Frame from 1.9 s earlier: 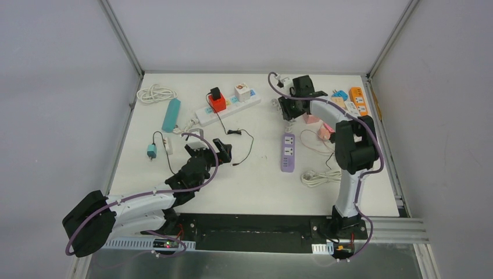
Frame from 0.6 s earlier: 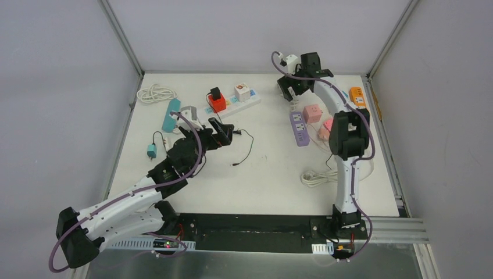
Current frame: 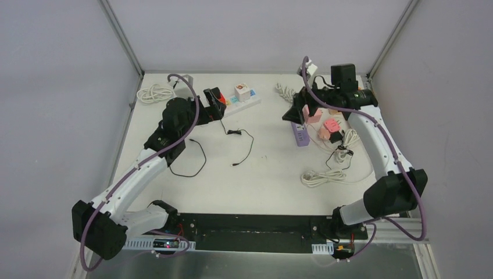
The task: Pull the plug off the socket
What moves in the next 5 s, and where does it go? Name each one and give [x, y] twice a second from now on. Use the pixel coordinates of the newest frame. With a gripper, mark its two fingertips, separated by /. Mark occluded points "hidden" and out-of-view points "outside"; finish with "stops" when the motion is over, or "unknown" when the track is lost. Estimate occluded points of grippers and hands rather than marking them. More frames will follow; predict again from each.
long white power strip: [228, 107] [228, 107] [228, 107] [228, 107] [228, 107] [230, 110] [240, 124] [251, 135] [256, 140] stops
red cube adapter with black plug: [217, 100] [217, 100] [217, 100] [217, 100] [217, 100] [220, 104] [230, 118] [241, 131] [246, 135] stops
white cube plug: [242, 92] [242, 92] [242, 92] [242, 92] [242, 92] [245, 95] [256, 107] [267, 118] [271, 121] stops
robot's left gripper: [199, 103]/[223, 107] [207, 81]/[227, 93] [207, 83]/[220, 97] [212, 84]/[221, 99] [214, 91]/[221, 103] [217, 95]/[222, 105] [227, 108]/[231, 119] [238, 124]/[244, 134] [243, 130]/[251, 139] [242, 132]/[254, 144] [238, 120]/[254, 134]
robot's right gripper: [283, 117]/[293, 103] [289, 143]/[294, 128] [289, 145]/[293, 131] stops

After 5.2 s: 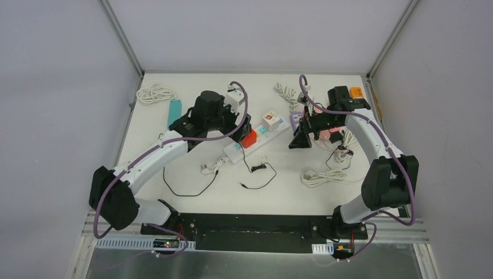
robot's left gripper: [234, 117]/[250, 132] [213, 131]/[232, 144] [217, 141]/[234, 157] [229, 146]/[240, 164] [233, 141]/[244, 159] [229, 138]/[242, 156] [230, 144]/[242, 160] [233, 145]/[243, 159] stops
robot's right gripper: [289, 146]/[294, 135] [290, 146]/[294, 135] [289, 147]/[294, 136] [289, 147]/[294, 136] [289, 147]/[294, 136] [289, 147]/[294, 136] [289, 147]/[294, 136] [285, 141]/[293, 130] [267, 125]/[281, 115] [267, 128]/[279, 120] [268, 127]/[277, 121]

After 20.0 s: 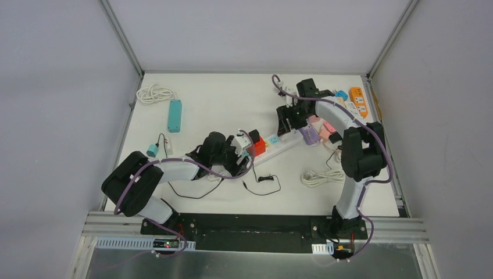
white cube plug: hidden hidden hidden [284, 133] [293, 128] [305, 117] [321, 104] [327, 106] [321, 101] hidden hidden
robot's left gripper: [239, 152]/[247, 167] [239, 152]/[247, 167] [239, 152]/[247, 166] [239, 152]/[247, 167] [237, 147]/[248, 163] [231, 144]/[244, 159] [218, 136]/[236, 149] [216, 139]/[235, 151] [216, 140]/[235, 152] [225, 146]/[240, 162] [230, 145]/[244, 162]
robot's right gripper: [278, 135]/[288, 131] [276, 137]/[285, 128] [271, 138]/[280, 135] [275, 135]/[284, 130] [283, 131]/[291, 126] [293, 118]/[303, 114] [323, 100]/[335, 99] [322, 107]/[335, 105] [321, 112]/[337, 110] [318, 102]/[335, 96] [292, 121]/[299, 105]

